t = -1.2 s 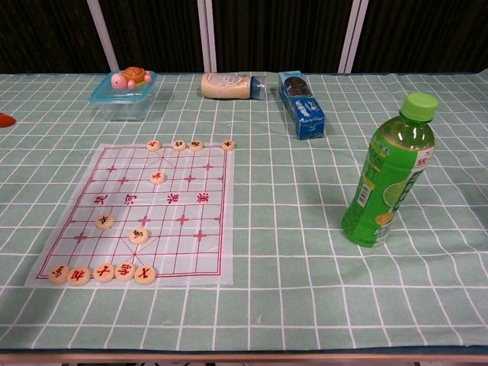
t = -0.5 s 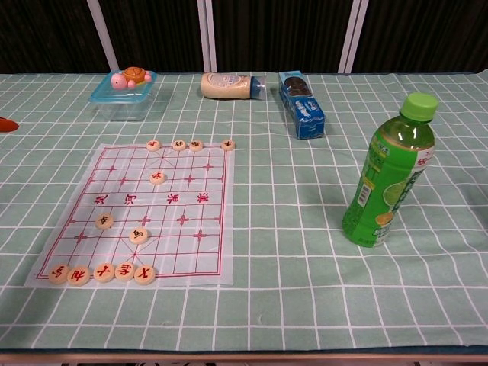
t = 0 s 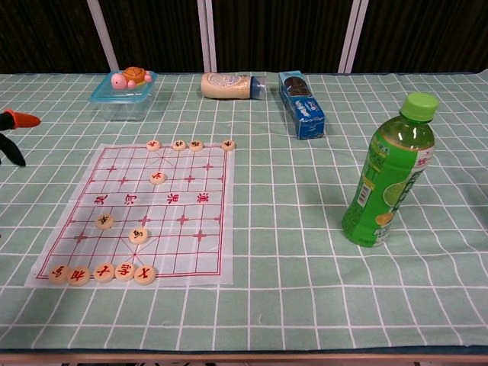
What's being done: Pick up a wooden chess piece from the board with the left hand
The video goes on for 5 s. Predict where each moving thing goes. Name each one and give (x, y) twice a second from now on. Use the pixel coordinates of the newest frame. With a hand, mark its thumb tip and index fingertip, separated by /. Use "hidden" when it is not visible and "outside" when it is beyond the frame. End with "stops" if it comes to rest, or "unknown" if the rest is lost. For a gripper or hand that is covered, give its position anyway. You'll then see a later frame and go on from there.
round wooden chess piece with red elephant character: (79, 276) (79, 276) (79, 276) (79, 276) (79, 276) (77, 276) (81, 265) (99, 236) (128, 226) (134, 224) (136, 226)
gray robot hand with orange fingertips: (0, 202)/(40, 121) (53, 264)/(71, 231) (72, 289)/(89, 258) (76, 287)/(93, 257) (78, 289)/(93, 262) (78, 290)/(90, 266) (83, 277)/(92, 257) (101, 247)/(109, 227) (130, 236)/(138, 219) (136, 234)/(143, 219) (138, 236)/(144, 221)

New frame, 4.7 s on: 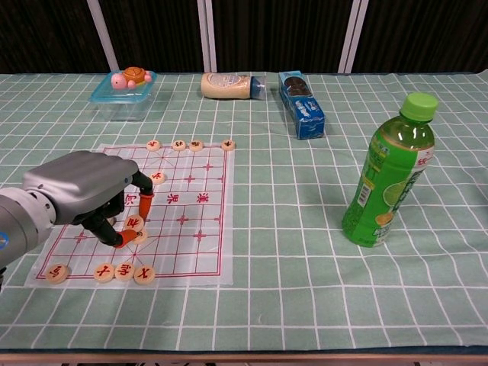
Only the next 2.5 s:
round wooden chess piece with red elephant character: (133, 223) (138, 228) (141, 231) stops
gray robot hand with orange fingertips: (136, 233)/(142, 219) (140, 238)/(146, 223) (143, 241)/(150, 221) (119, 232)/(130, 200) (59, 211)/(70, 160) (0, 191)/(10, 120)

